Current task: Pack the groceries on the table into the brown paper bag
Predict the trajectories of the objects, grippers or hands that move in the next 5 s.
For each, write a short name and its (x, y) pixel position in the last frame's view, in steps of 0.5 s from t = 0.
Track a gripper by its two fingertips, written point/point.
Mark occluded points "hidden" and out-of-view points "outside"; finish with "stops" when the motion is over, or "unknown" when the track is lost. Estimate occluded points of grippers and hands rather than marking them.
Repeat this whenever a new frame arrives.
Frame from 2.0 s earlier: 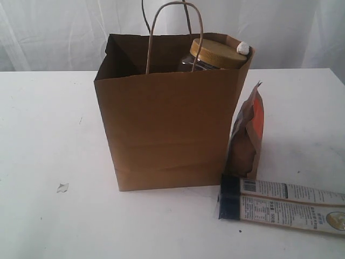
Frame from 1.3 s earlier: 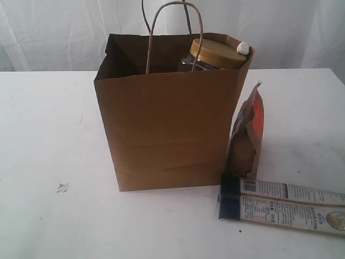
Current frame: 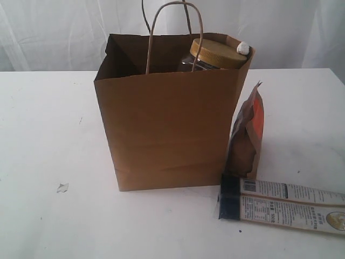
brown pouch with orange label: (246, 136) (246, 136) (246, 136) (246, 136) (246, 136) (246, 136) (247, 136) (247, 136) (258, 136) (272, 137) (283, 139)
robot's right gripper: outside outside outside (338, 64)/outside (260, 90)/(297, 103) (247, 98)/(282, 108) (242, 107)/(275, 115) (244, 115)/(268, 118) (289, 117)/(290, 117) (297, 115)/(298, 115) (291, 115)/(292, 115)

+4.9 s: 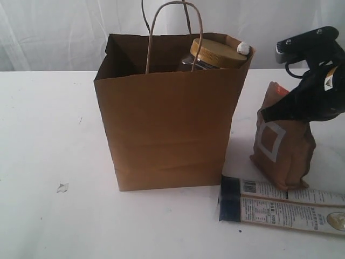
brown pouch with orange label: (284, 138) (282, 143) (281, 142) (280, 129) (295, 78) (311, 27) (291, 3) (236, 13) (185, 11) (152, 28) (143, 31)
robot's right gripper: (292, 110)/(293, 110) (276, 125)/(308, 116) (267, 130)/(300, 121) (276, 124)/(286, 122) (330, 43)/(344, 41) outside outside outside outside outside outside

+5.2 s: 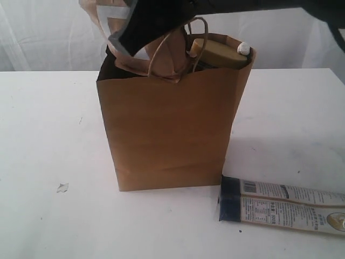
brown pouch with orange label: (141, 30) (139, 35) (143, 52) (147, 61) (150, 67) (145, 80) (141, 93) stops
robot's right gripper: outside (131, 11)/(135, 4) (137, 30)/(143, 26) (152, 27)/(158, 25) (151, 48)/(158, 46) (146, 36)/(183, 24) outside outside outside (306, 211)/(316, 162) (272, 216)/(276, 169)

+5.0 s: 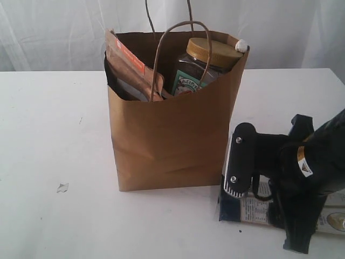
long pasta packet with navy ends: (294, 208) (294, 208) (294, 208) (296, 213) (303, 215) (300, 165) (309, 70) (308, 21) (265, 11) (216, 12) (181, 19)
robot's right gripper: (272, 216)/(276, 169) (258, 225)/(265, 181) (247, 228)/(250, 182) (243, 228)/(247, 189) (261, 218)/(272, 201) (270, 143)/(290, 130) (306, 22)/(333, 11) outside outside outside outside

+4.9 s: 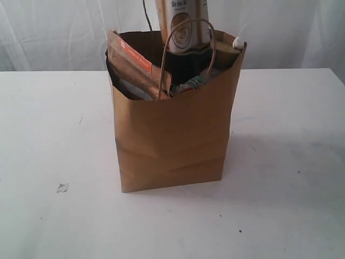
brown pouch with orange label: (144, 92) (149, 93) (143, 93) (143, 98) (142, 100) (142, 103) (142, 105) (140, 103) (139, 102) (142, 103) (143, 101)
long pasta packet with navy ends: (182, 16) (178, 30) (169, 47) (167, 66) (168, 77) (170, 86) (173, 99) (173, 102) (173, 106) (177, 112) (193, 115)
robot's right gripper: outside outside outside outside (126, 16)/(146, 10) (134, 37)/(153, 31) (144, 55)/(162, 49) (138, 62)/(169, 53) (139, 60)/(171, 51) (135, 29)/(174, 17) (135, 11)/outside

